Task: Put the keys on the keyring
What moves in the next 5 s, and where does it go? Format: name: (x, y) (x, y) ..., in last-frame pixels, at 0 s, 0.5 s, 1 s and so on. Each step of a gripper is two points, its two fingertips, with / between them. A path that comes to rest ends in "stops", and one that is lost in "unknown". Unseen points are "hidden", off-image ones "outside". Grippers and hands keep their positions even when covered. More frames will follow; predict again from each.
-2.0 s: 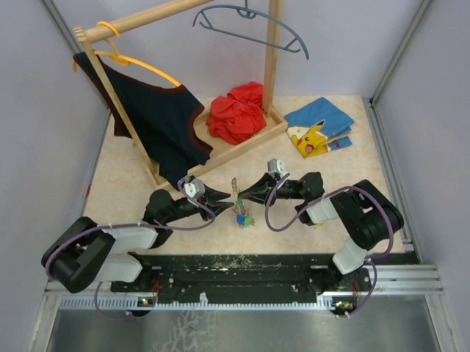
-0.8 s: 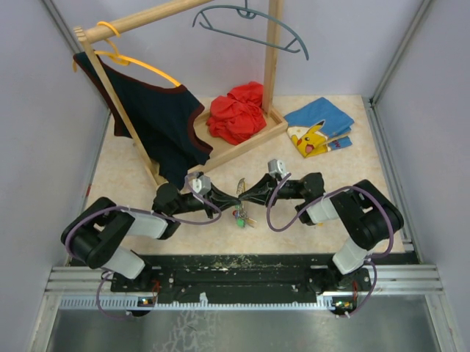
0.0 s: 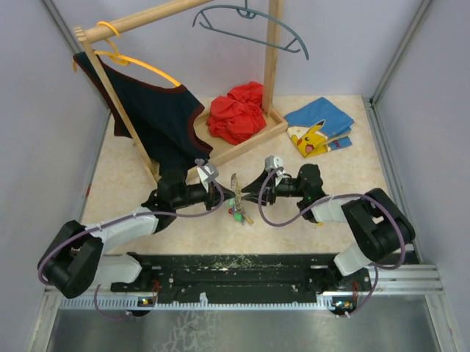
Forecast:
large keyring with colourful tagged keys: (237, 201) (233, 202) (232, 204) (232, 205) (231, 205) (232, 205) (230, 203) (229, 205) (230, 208) (239, 211) (249, 216)
robot's left gripper: (234, 194)/(234, 194) (229, 191)/(229, 191) (227, 191)/(227, 191) (230, 194)/(230, 194) (230, 197)/(230, 197) (232, 197)/(232, 197) (233, 198)/(233, 198) (228, 192)/(234, 199) (216, 199)/(222, 205) (218, 197)/(224, 203) (226, 192)/(234, 200)
robot's right gripper: (241, 196)/(241, 190) (244, 193)/(249, 182) (243, 199)/(246, 188) (235, 190)/(237, 181) (233, 192)/(234, 184) (232, 193)/(233, 188) (231, 191)/(231, 190) (231, 190)/(231, 189) (231, 189)/(231, 188) (233, 188)/(234, 186) (251, 194)/(266, 183)

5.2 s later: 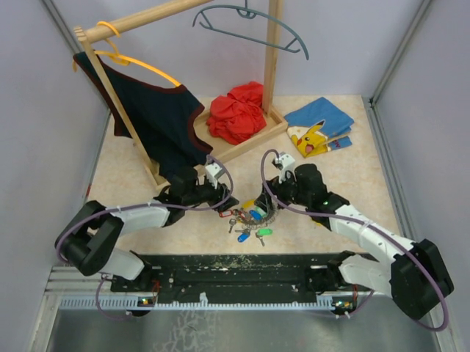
large keyring with colourful tagged keys: (253, 219) (253, 219) (254, 218) (256, 211) (245, 188) (244, 186) (238, 196) (234, 205) stops
robot's left gripper: (231, 193)/(238, 201) (227, 213)/(235, 220) (228, 214)/(236, 220) (232, 195)/(238, 198) (215, 185)/(224, 190) (210, 201)/(220, 206) (211, 201)/(221, 206) (214, 216)/(222, 220) (225, 223)/(231, 225) (228, 215)/(233, 217) (228, 217)/(229, 217)
robot's right gripper: (255, 202)/(272, 192) (258, 209)/(268, 203) (257, 213)/(265, 207) (260, 208)/(271, 202) (253, 208)/(268, 196) (253, 171)/(266, 165) (249, 183)/(258, 179) (240, 202)/(252, 198) (250, 201)/(263, 194) stops

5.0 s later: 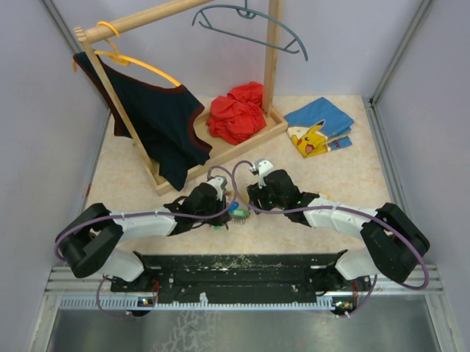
robot's left gripper: (228, 217)/(229, 217) (229, 214)/(229, 214) (227, 204)/(227, 204) (226, 212)/(226, 212) (228, 214)/(228, 214) (228, 215)/(228, 215) (228, 215)/(228, 215) (227, 217)/(227, 217) (227, 216)/(227, 216) (228, 216)/(228, 216) (227, 212)/(229, 217)
robot's right gripper: (250, 202)/(263, 194) (247, 202)/(260, 193) (246, 193)/(256, 182) (239, 205)/(243, 192) (232, 208)/(232, 196) (232, 214)/(230, 204) (231, 216)/(230, 212) (231, 213)/(231, 213) stops

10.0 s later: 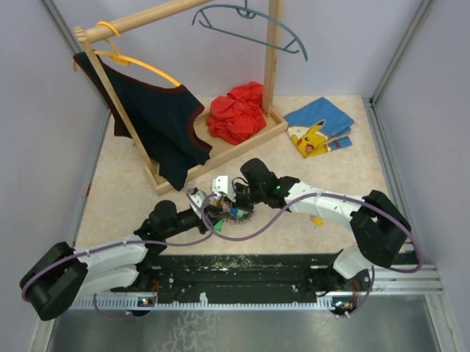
large keyring with colourful tagged keys: (234, 212) (234, 209) (234, 209) (233, 210) (232, 211) (232, 211) (233, 211) (232, 205) stops
robot's left gripper: (224, 210)/(226, 214) (221, 211)/(225, 216) (220, 214)/(225, 218) (219, 213)/(224, 217) (218, 213)/(222, 218) (218, 214)/(222, 219) (219, 216)/(224, 220) (223, 215)/(227, 220) (220, 203)/(225, 208) (222, 198)/(227, 204) (225, 200)/(232, 208)
robot's right gripper: (229, 207)/(229, 206) (235, 207)/(238, 199) (238, 212)/(246, 205) (230, 213)/(241, 208) (228, 216)/(240, 210) (232, 217)/(238, 214) (237, 213)/(238, 213) (231, 196)/(231, 196) (230, 189)/(230, 188) stops

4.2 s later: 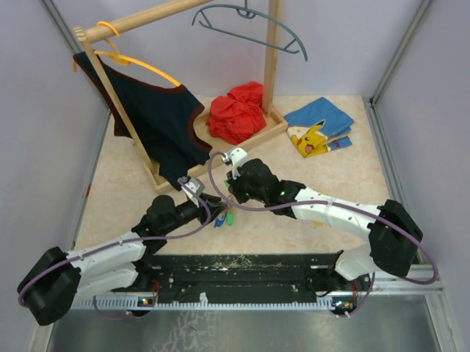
large keyring with colourful tagged keys: (230, 204) (231, 204) (233, 205) (234, 205) (235, 205) (236, 205) (235, 206) (234, 208) (233, 210) (233, 214) (233, 217)
robot's left gripper: (221, 199)/(226, 204) (222, 200)/(229, 207) (228, 199)/(235, 207) (236, 197)/(240, 202) (239, 199)/(239, 199) (235, 200)/(235, 200) (234, 198)/(234, 198) (233, 200)/(233, 200) (233, 201)/(233, 201) (235, 205)/(235, 206) (232, 201)/(235, 206)
robot's right gripper: (229, 189)/(230, 188) (231, 189)/(232, 188) (232, 187)/(232, 187) (231, 189)/(232, 189) (229, 192)/(230, 192) (235, 189)/(241, 184) (238, 203)/(242, 199) (231, 200)/(233, 195) (229, 199)/(231, 194) (230, 201)/(231, 200) (234, 201)/(234, 200)

